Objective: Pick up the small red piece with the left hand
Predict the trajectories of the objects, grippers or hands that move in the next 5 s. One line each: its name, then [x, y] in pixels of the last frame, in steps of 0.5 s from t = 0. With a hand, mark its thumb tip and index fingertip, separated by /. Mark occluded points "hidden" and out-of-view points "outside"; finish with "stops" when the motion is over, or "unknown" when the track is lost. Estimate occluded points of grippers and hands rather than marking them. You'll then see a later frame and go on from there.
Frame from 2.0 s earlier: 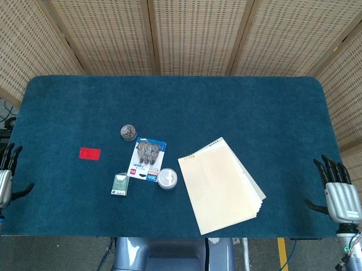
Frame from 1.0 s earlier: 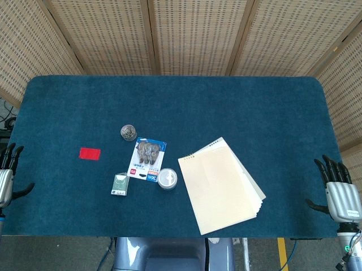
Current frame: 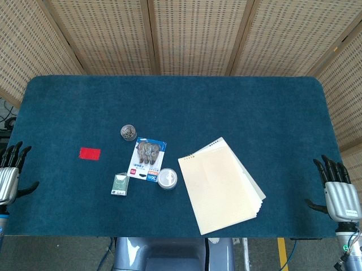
left hand: [38, 182]/[31, 147] [44, 172]/[42, 145] [50, 168]/[50, 136] [50, 168]/[50, 133] [59, 164]/[62, 129] [69, 162]/[74, 129] [76, 161]/[83, 129] [78, 160]/[85, 128] [80, 158]/[87, 128] [82, 156]/[89, 126] [85, 152]/[92, 121]

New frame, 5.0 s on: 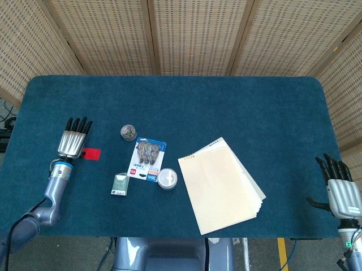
left hand: [85, 152]/[92, 121] [86, 152]/[93, 121] [75, 156]/[79, 136] [71, 159]/[74, 145] [76, 160]/[79, 148] [79, 159]/[81, 149] [80, 158]/[81, 151] stops

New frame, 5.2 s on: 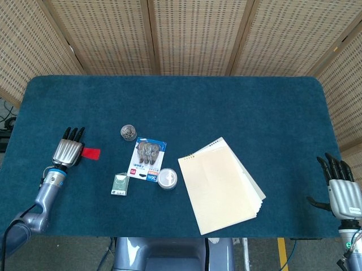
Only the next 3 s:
small red tape piece: [90, 153] [91, 153] [96, 152] [109, 148] [103, 149] [67, 165] [44, 188]
left hand: [81, 155]/[81, 152] [82, 154]/[83, 151] [92, 152]/[93, 148] [107, 148]/[108, 144] [97, 147]/[96, 135] [61, 161]/[55, 134] [35, 187]/[20, 149]

